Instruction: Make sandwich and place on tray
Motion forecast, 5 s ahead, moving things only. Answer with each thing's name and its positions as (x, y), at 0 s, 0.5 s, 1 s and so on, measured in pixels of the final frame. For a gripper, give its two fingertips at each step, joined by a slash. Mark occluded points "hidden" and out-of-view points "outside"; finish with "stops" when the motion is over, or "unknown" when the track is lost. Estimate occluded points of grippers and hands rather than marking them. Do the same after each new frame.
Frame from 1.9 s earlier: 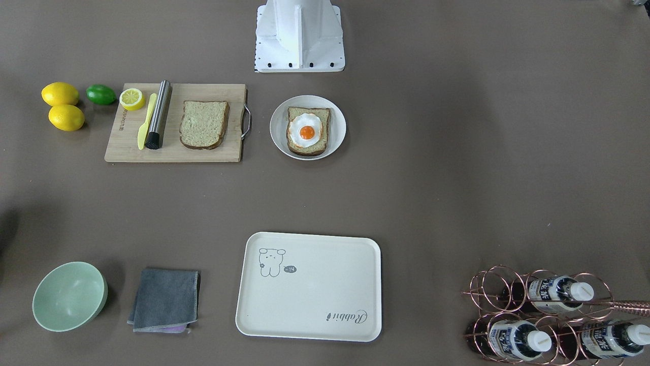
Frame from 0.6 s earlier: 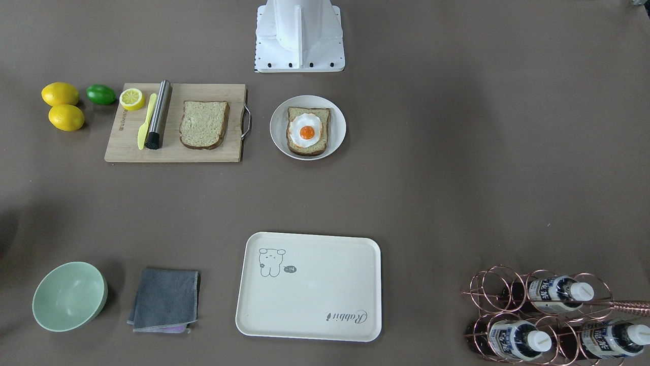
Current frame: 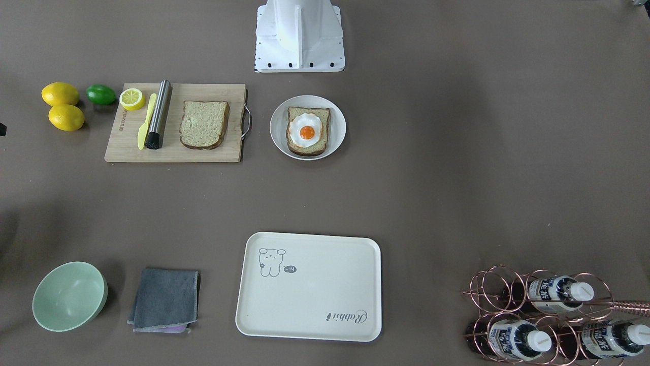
plain bread slice: (204, 124) (204, 124) (204, 124) (204, 124) (204, 124) (204, 124) (205, 124) (206, 125) (209, 123) (219, 117) (251, 113)
robot's right gripper: (3, 132)/outside (56, 136)/(15, 144) (118, 129)/(82, 134) (172, 118)/(140, 120) (194, 113)/(166, 114) (197, 118)/(171, 118) (198, 121)/(175, 122) (192, 124)/(185, 124) (192, 122)/(190, 122) (202, 112)/(201, 112) (238, 107)/(237, 107)

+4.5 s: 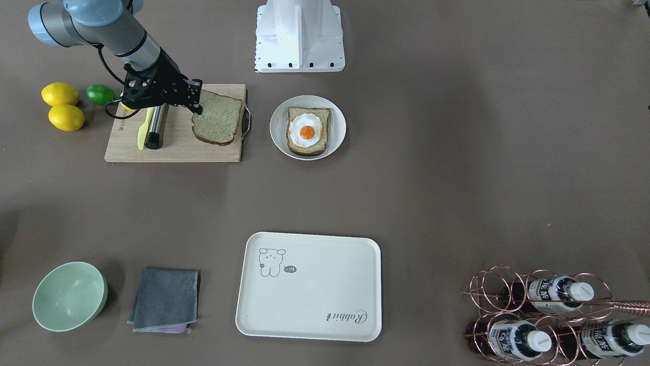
plain bread slice: (217, 117) (249, 113) (282, 110) (306, 111) (311, 119) stops
robot's left gripper: outside/(648, 112) outside/(648, 112) outside/(647, 112) outside/(646, 108) outside/(645, 106) outside/(645, 107) outside/(645, 107) outside/(644, 108) (622, 123)/(589, 121) (524, 127)/(495, 123) (427, 122)/(400, 119)
robot's right gripper: (201, 112)/(200, 113) (236, 107)/(235, 108) (276, 100)/(274, 101) (292, 107)/(290, 107) (295, 115)/(293, 115) (292, 118)/(291, 118) (298, 117)/(287, 119) (296, 119)/(267, 125) (259, 128)/(228, 132) (206, 135)/(174, 140) (129, 141)/(95, 148)

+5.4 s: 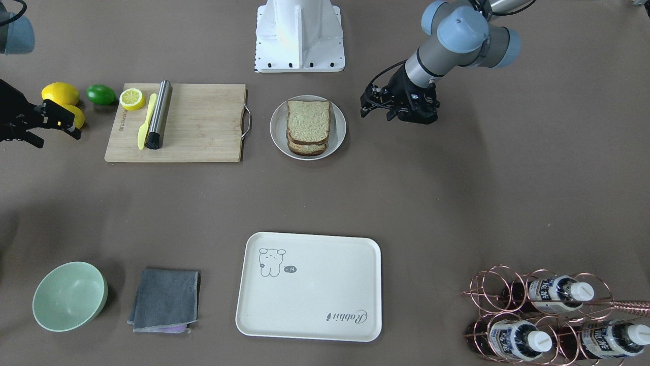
plain bread slice: (309, 122) (309, 122) (309, 122) (308, 122) (305, 122) (304, 121) (307, 136) (311, 155) (310, 194) (310, 233) (310, 267)
round white plate: (308, 127) (308, 127) (308, 127) (307, 127) (305, 127) (304, 127) (307, 142) (311, 161) (312, 199) (312, 238) (313, 272)
bread slice with egg topping: (308, 131) (308, 131) (308, 131) (307, 131) (305, 131) (304, 131) (307, 146) (311, 166) (311, 204) (312, 243) (312, 276)
robot's left gripper: (385, 120)/(360, 117) (358, 129)/(341, 125) (351, 131)/(338, 128) (344, 131)/(334, 129) (340, 131)/(339, 130) (338, 130)/(338, 129) (341, 134)/(340, 134) (348, 158)/(348, 158) (358, 202)/(358, 202) (362, 244)/(362, 244) (356, 265)/(355, 266)
robot's right gripper: (79, 136)/(44, 144) (63, 131)/(28, 139) (62, 130)/(26, 138) (61, 130)/(26, 138) (61, 129)/(26, 136) (62, 126)/(27, 134) (63, 125)/(28, 133) (65, 125)/(30, 134) (66, 125)/(31, 134) (66, 122)/(31, 132) (68, 119)/(34, 130)

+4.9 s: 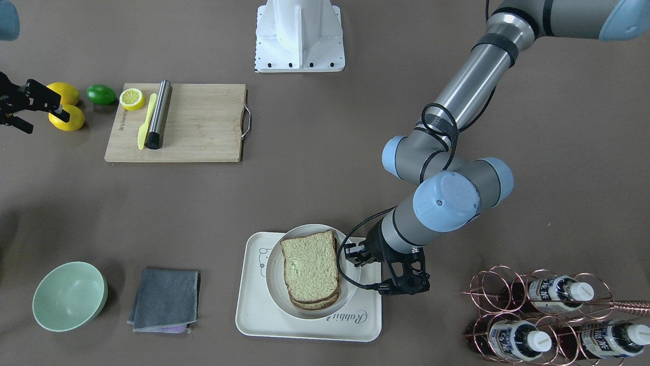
robot's left gripper: (356, 264)/(355, 264) (359, 272)/(358, 272) (358, 274)/(358, 274) (359, 274)/(355, 274) (375, 266)/(347, 267) (405, 224)/(376, 224) (489, 178)/(456, 173) (601, 148)/(561, 140) outside/(649, 101) outside outside
robot's right gripper: (68, 119)/(33, 130) (68, 119)/(34, 130) (68, 119)/(34, 129) (69, 118)/(35, 128) (70, 118)/(36, 128) (65, 125)/(30, 134) (50, 134)/(14, 141) (6, 138)/outside outside outside outside

